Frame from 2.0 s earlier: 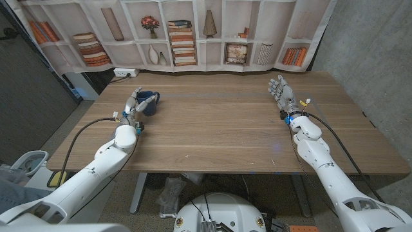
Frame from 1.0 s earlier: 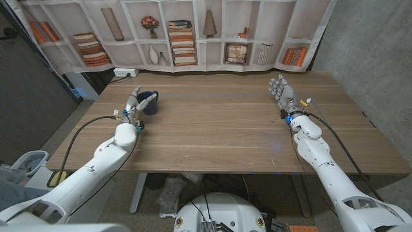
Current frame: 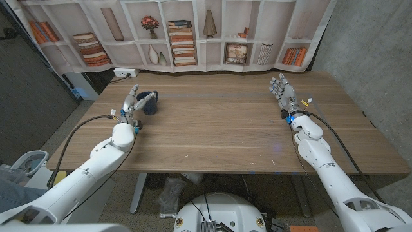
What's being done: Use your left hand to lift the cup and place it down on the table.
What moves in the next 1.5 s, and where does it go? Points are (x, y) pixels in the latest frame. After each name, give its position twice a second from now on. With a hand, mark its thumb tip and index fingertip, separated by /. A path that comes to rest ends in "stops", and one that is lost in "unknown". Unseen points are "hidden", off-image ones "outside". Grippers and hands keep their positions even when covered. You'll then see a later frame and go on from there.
left robot hand: (154, 93)/(138, 84) (154, 91)/(138, 81) (154, 88)/(137, 77) (154, 84)/(137, 72)

